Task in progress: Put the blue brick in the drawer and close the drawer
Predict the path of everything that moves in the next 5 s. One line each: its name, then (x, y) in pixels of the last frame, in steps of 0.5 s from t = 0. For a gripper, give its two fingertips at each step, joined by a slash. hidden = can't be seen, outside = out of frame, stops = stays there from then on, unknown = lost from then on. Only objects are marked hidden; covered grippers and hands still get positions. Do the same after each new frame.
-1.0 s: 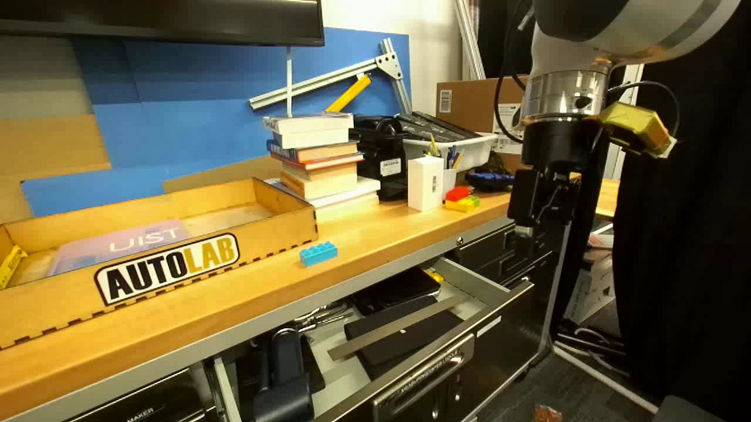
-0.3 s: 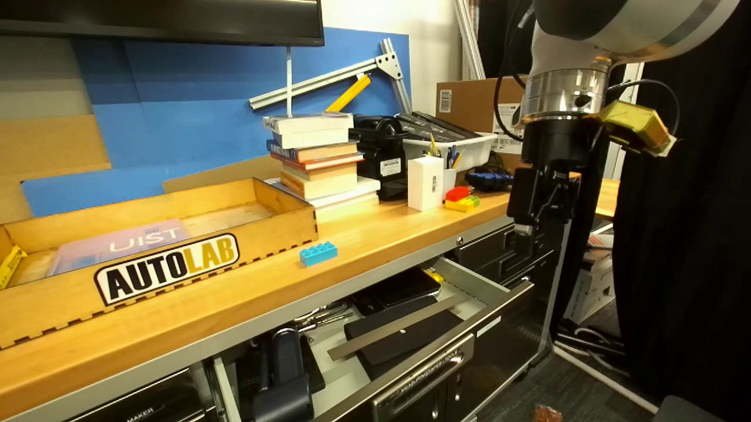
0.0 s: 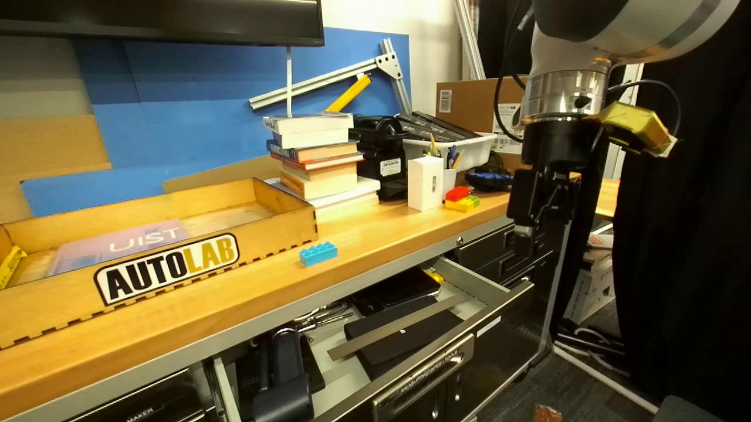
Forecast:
blue brick: (318, 253) (318, 253) (318, 253) (318, 253) (318, 253) (318, 253) (318, 253) (318, 253) (334, 256) (407, 283) (425, 305)
gripper: (553, 250)/(527, 256) (487, 236)/(448, 255) (404, 250)/(355, 279) (349, 251)/(297, 273) (327, 248)/(276, 263) (322, 227)/(275, 239) (337, 231)/(292, 244) (337, 246)/(298, 258) (348, 249)/(314, 260) (420, 275)/(389, 291) (434, 296)/(403, 313)

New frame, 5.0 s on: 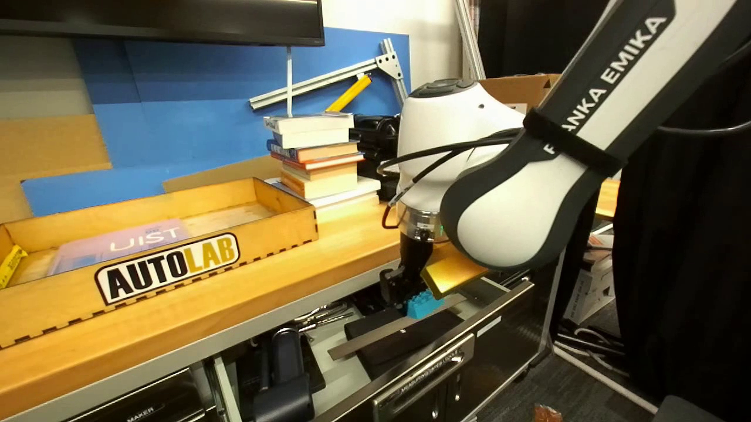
blue brick: (425, 305) (422, 333) (422, 333) hidden hidden hidden hidden hidden hidden hidden hidden
black drawer with metal handle: (378, 345) (378, 345) (378, 345) (372, 342) (366, 339) (357, 336) (345, 333) (333, 330) stops
gripper: (434, 296)/(403, 313) (444, 295)/(404, 318) (509, 312)/(471, 344) (511, 334)/(481, 374) (469, 348)/(436, 390) (429, 347)/(391, 384) (375, 346)/(334, 380) (340, 340)/(298, 372) (327, 334)/(284, 364) (364, 338)/(323, 374) (445, 298)/(408, 334)

